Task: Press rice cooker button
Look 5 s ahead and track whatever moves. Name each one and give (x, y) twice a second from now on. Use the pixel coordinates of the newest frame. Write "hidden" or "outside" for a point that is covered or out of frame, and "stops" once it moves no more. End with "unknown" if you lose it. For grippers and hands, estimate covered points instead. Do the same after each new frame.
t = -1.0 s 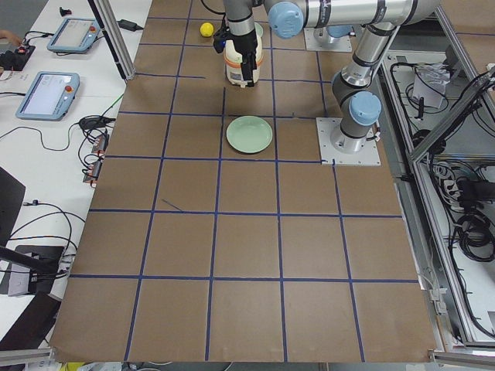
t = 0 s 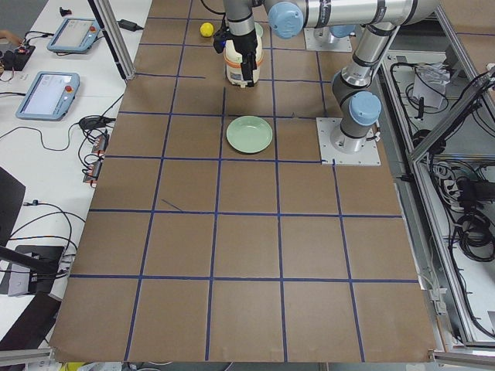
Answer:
cream rice cooker lid: (243, 49) (243, 49) (243, 49) (243, 49) (243, 49) (243, 49) (243, 49) (243, 49) (244, 48) (248, 41) (252, 35)

